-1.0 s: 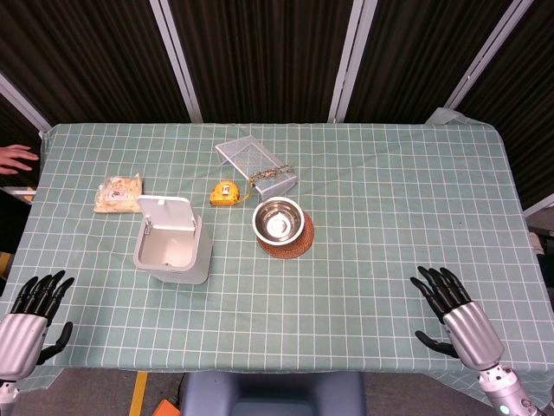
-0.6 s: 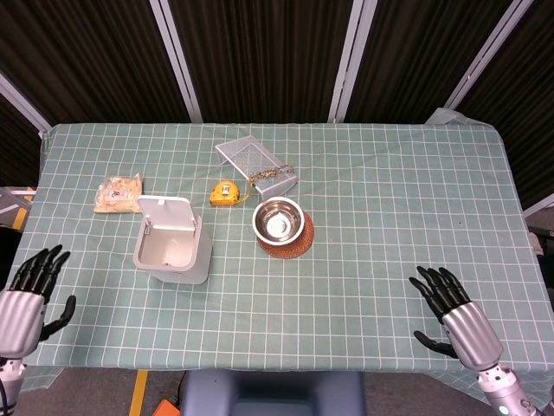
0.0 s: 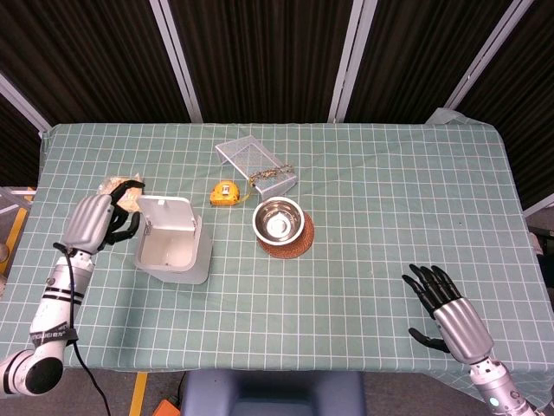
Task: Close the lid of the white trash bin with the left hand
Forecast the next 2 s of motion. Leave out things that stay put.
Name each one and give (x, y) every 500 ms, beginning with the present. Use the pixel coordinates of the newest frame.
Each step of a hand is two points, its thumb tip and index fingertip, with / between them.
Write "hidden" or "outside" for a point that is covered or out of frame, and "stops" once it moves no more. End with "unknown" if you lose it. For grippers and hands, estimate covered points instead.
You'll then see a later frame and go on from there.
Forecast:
white trash bin lid: (167, 213) (169, 218) (168, 240) stops
left robot hand: (137, 213)/(143, 185) (149, 227)/(158, 206) (141, 274)/(157, 250) (133, 281)/(148, 243) (95, 314)/(102, 270)

